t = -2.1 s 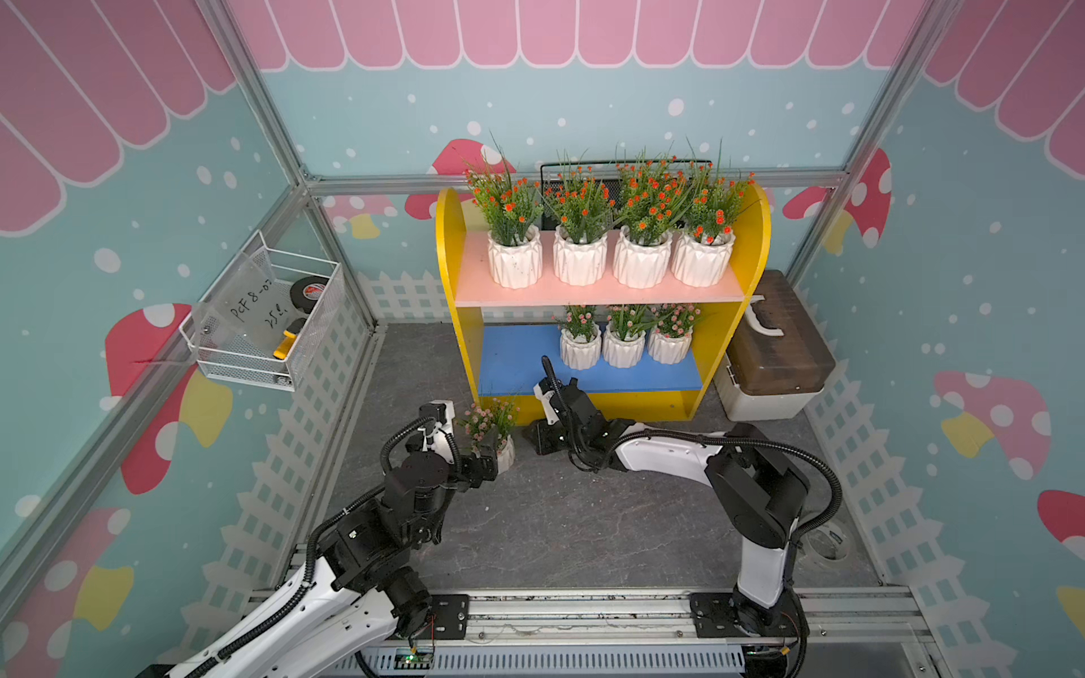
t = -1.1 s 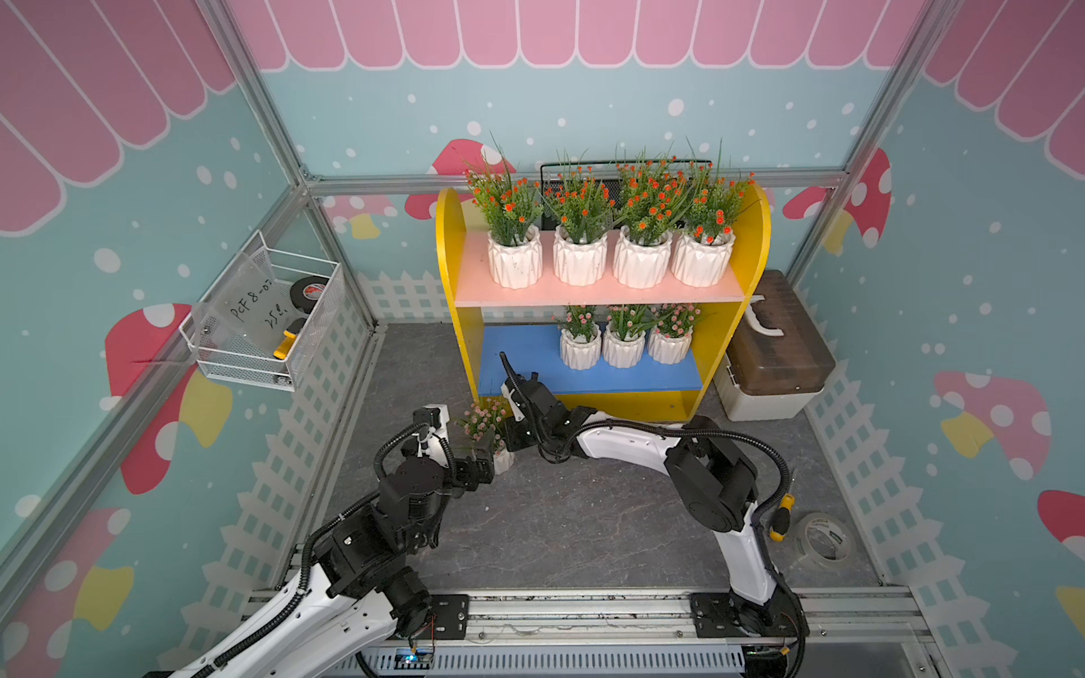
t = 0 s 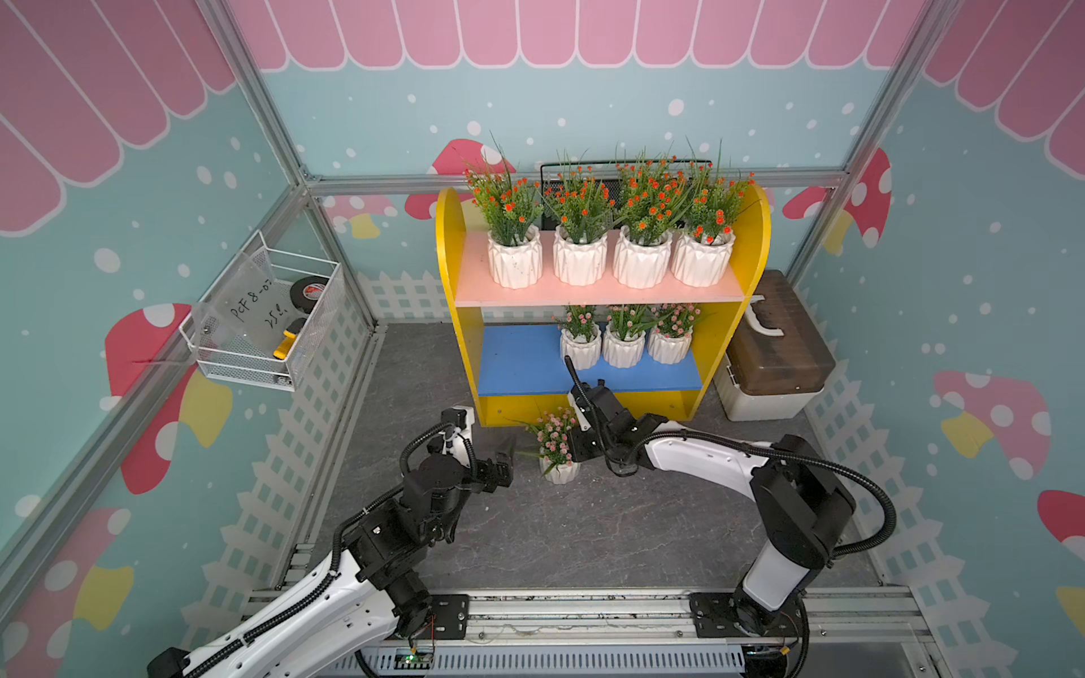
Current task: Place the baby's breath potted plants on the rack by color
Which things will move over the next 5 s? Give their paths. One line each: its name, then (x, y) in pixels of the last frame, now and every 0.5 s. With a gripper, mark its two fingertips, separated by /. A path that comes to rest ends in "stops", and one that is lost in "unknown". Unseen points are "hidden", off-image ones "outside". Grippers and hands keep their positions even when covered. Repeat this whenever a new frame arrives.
pink-flowered plant in white pot: (556, 447) (598, 453) (602, 454) (604, 450) (604, 446) (604, 443) (605, 439) (605, 440) (603, 442) (589, 431) (562, 404)
robot's left gripper: (467, 430)/(514, 438) (504, 434)/(546, 449) (515, 447)/(554, 464) (536, 459)/(572, 481) (561, 456)/(596, 482) (581, 446)/(616, 474) (585, 438)/(620, 465) (587, 437)/(621, 462) (583, 441)/(616, 464) (570, 430)/(605, 452) (536, 405)/(574, 421)
robot's right gripper: (571, 441)/(573, 440) (614, 448)/(616, 448) (616, 448)/(618, 448) (618, 445)/(620, 445) (613, 441)/(615, 441) (612, 441)/(614, 441) (612, 438)/(614, 438) (612, 440)/(614, 440) (608, 435)/(615, 435) (627, 432)/(636, 433) (633, 447)/(643, 448)

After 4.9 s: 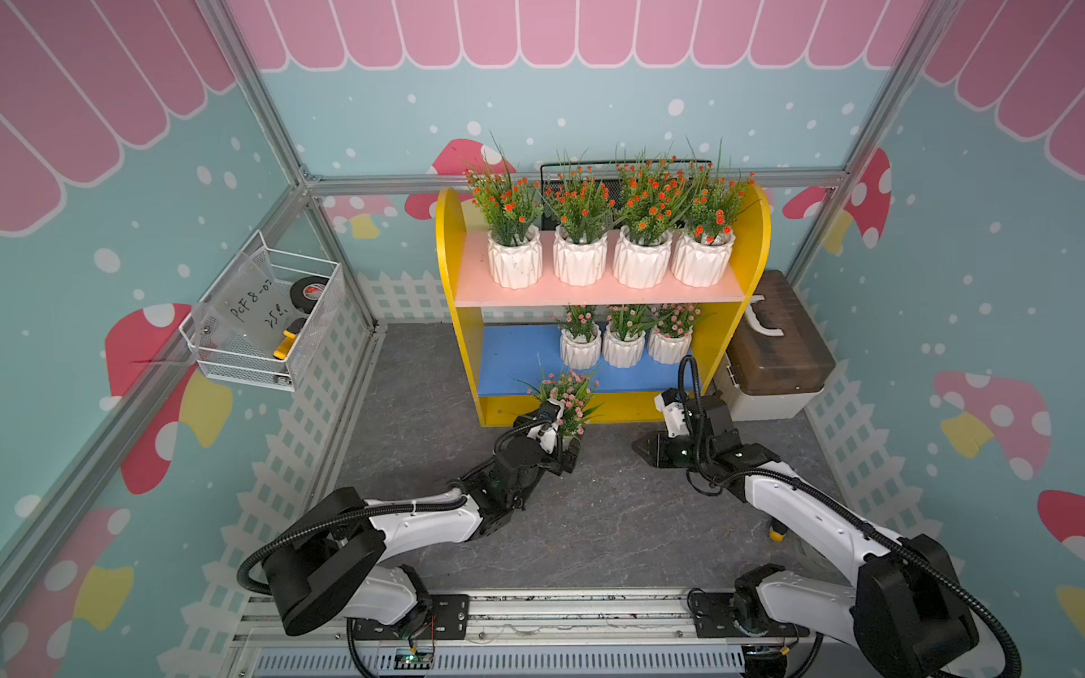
pink-flowered plant in white pot: (566, 410) (536, 366) (532, 341) stops
robot's left gripper: (544, 412)/(581, 430) (515, 379)/(555, 389) (514, 351)/(553, 358) (511, 344)/(548, 349) (512, 339)/(549, 343) (506, 330)/(548, 334) (491, 354)/(535, 359) (481, 388)/(526, 392) (451, 402)/(499, 399) (432, 391)/(477, 388) (389, 413)/(434, 401)
robot's right gripper: (633, 445)/(642, 445) (633, 446)/(643, 447) (635, 446)/(645, 446) (637, 450)/(647, 450) (637, 450)/(648, 451) (638, 449)/(650, 450) (640, 447)/(656, 447) (648, 437)/(680, 439) (695, 414)/(735, 424) (729, 412)/(775, 425) (731, 414)/(777, 426)

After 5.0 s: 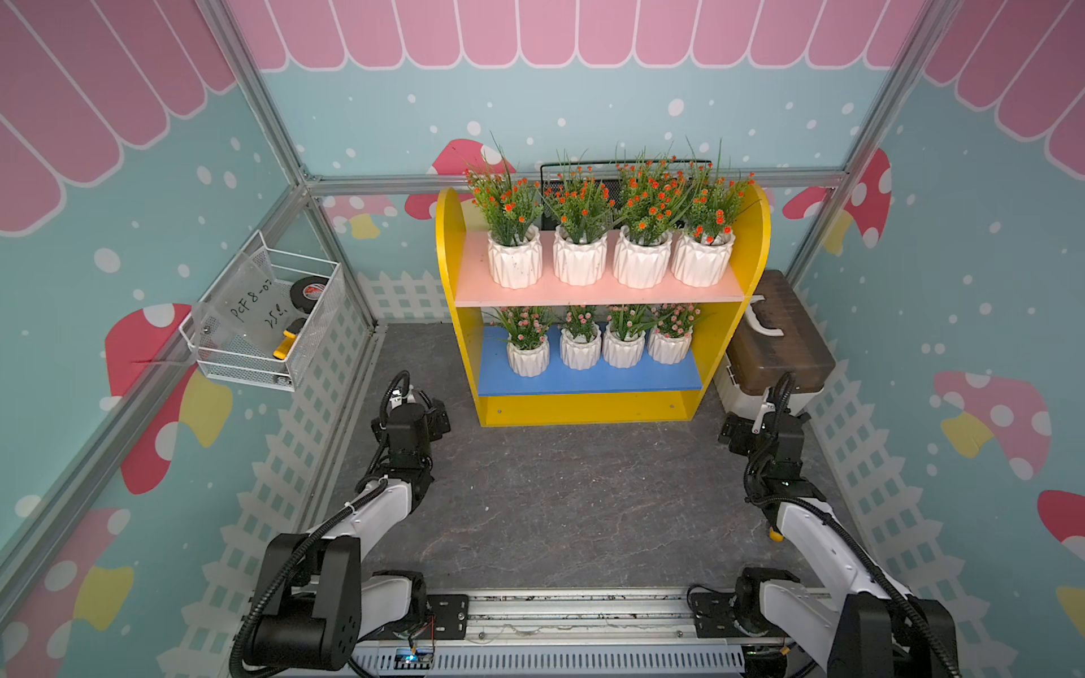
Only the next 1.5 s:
robot's left gripper: (389, 413)/(434, 401) (410, 411)/(453, 405) (423, 402)/(464, 401) (421, 402)/(462, 400)
robot's right gripper: (731, 414)/(777, 426) (724, 410)/(769, 420) (697, 415)/(740, 414) (694, 409)/(737, 407)

